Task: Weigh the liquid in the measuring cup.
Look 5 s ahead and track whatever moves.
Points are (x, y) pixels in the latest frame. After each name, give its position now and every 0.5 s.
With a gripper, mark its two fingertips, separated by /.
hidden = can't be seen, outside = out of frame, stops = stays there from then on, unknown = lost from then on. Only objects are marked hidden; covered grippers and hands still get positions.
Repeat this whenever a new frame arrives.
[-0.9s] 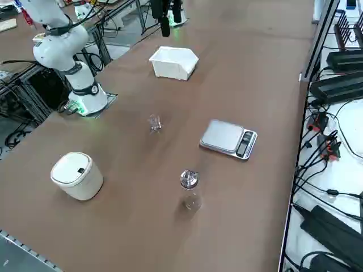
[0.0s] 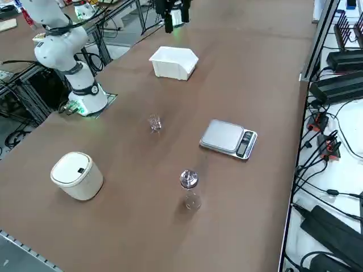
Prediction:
gripper: (168, 33)/(185, 23) (172, 41)/(191, 36) (171, 59)/(190, 61) (166, 83)/(184, 91) (160, 96)/(175, 106) (155, 106)/(168, 115) (154, 111)/(166, 120) (152, 117)/(164, 126) (150, 118)/(162, 127) stops

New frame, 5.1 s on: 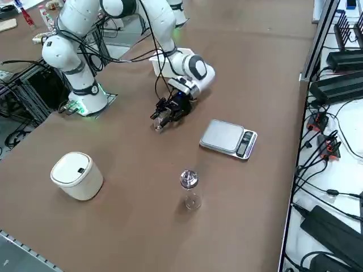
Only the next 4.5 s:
small clear measuring cup: (158, 123) (179, 117) (199, 110) (214, 112) (222, 122) (226, 127) stops
gripper: (153, 119)/(161, 125) (165, 110)/(175, 115) (187, 106)/(200, 109) (214, 109)/(228, 110) (221, 122)/(236, 123) (219, 129)/(234, 130) (215, 126)/(236, 128) (211, 98)/(230, 103) (208, 62)/(226, 67) (197, 48)/(213, 47)

